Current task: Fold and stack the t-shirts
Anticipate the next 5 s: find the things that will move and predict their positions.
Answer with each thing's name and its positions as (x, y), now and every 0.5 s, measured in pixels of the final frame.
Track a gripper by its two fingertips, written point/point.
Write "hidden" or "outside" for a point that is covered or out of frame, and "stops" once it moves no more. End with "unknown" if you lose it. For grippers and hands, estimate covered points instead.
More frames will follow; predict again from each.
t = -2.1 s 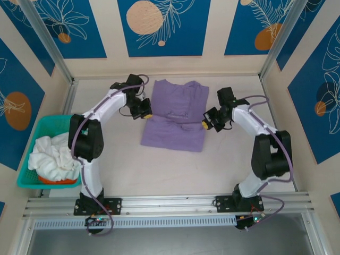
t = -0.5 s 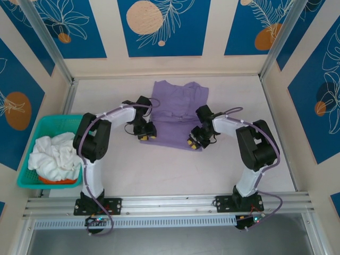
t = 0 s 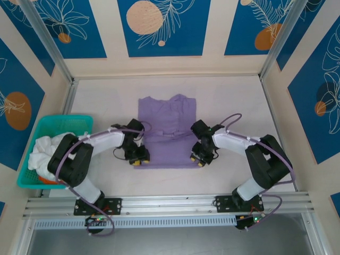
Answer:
robot's left gripper: (141, 164)/(147, 162) (138, 162)/(147, 160) (143, 154)/(153, 148) (149, 141)/(158, 135) (170, 149)/(176, 149) (165, 143)/(170, 144) (162, 138)/(168, 138) (148, 129)/(156, 128) (140, 169)/(149, 168) (127, 175)/(138, 173) (134, 178)/(143, 175)
robot's right gripper: (195, 160)/(199, 163) (193, 159)/(197, 161) (186, 142)/(189, 143) (186, 133)/(189, 135) (187, 132)/(190, 134) (187, 133)/(190, 135) (190, 137)/(193, 139) (187, 137)/(190, 139) (191, 172)/(195, 173) (201, 171)/(204, 174) (200, 166)/(204, 170)

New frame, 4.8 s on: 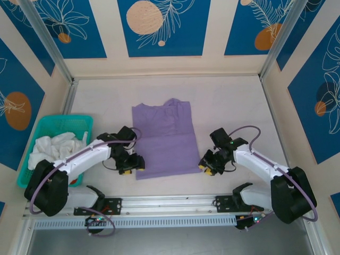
purple t-shirt: (165, 140) (165, 140) (165, 140) (167, 145) (167, 146) (166, 140) (167, 132) (167, 131) (169, 130) (185, 125) (216, 118)
robot's left gripper: (131, 172)/(142, 170) (136, 180)/(142, 177) (138, 178)/(138, 178) (134, 179)/(134, 179) (136, 162)/(136, 162) (137, 128)/(137, 128) (133, 109)/(144, 100) (144, 118)/(157, 113) (141, 144)/(152, 142) (140, 128)/(158, 123) (126, 145)/(145, 140)
robot's right gripper: (201, 167)/(205, 171) (200, 168)/(203, 170) (201, 170)/(201, 170) (200, 179)/(200, 179) (204, 168)/(205, 168) (197, 125)/(197, 126) (197, 109)/(202, 114) (186, 123)/(191, 128) (177, 135)/(183, 140) (197, 124)/(203, 129) (233, 117)/(239, 122)

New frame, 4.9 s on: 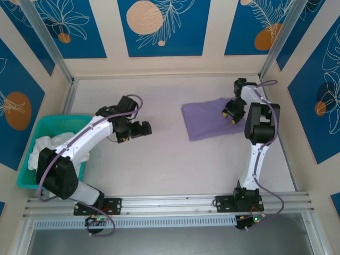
purple t-shirt: (215, 118) (223, 118) (227, 112) (231, 106) (236, 100) stops
robot's left gripper: (130, 139)/(148, 134) (123, 145)/(142, 140) (121, 149)/(141, 144) (118, 151)/(138, 147) (117, 153)/(137, 148) (119, 152)/(139, 146) (118, 123)/(139, 119) (98, 125)/(119, 126) (102, 124)/(121, 126) (104, 125)/(122, 128) (104, 121)/(121, 123)
robot's right gripper: (227, 117)/(233, 122) (221, 106)/(229, 111) (215, 120)/(226, 124) (221, 109)/(232, 112) (226, 102)/(237, 104) (226, 101)/(237, 102) (227, 83)/(242, 87) (209, 127)/(227, 128) (220, 132)/(239, 134) (217, 127)/(236, 129) (221, 119)/(239, 120)

